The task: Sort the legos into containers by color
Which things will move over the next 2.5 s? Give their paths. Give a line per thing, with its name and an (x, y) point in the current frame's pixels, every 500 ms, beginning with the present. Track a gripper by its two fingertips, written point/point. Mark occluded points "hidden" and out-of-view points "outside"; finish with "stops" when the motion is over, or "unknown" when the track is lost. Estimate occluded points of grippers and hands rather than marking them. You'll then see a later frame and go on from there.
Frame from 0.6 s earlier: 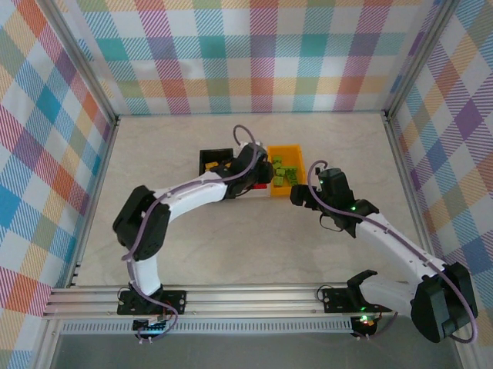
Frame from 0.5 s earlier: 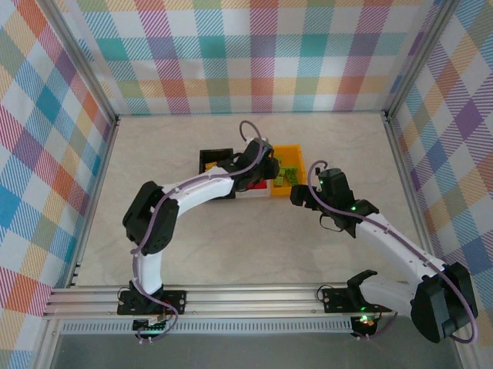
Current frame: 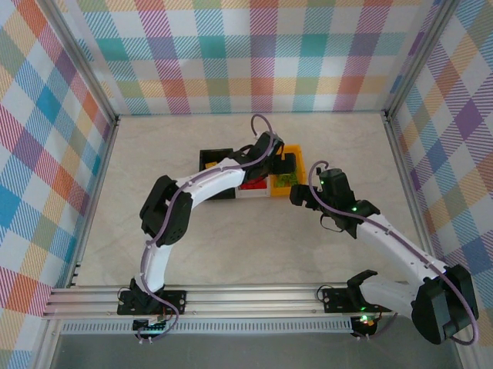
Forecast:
robot's left gripper: (265, 164)/(290, 162) (204, 156)/(233, 151) (140, 187)/(168, 180) (151, 187)/(177, 183) stops
robot's right gripper: (295, 191)/(319, 194) (295, 191)/(321, 194) (295, 191)/(320, 193) (316, 183)/(343, 188) (334, 186)/(360, 190) (327, 179)/(352, 180)

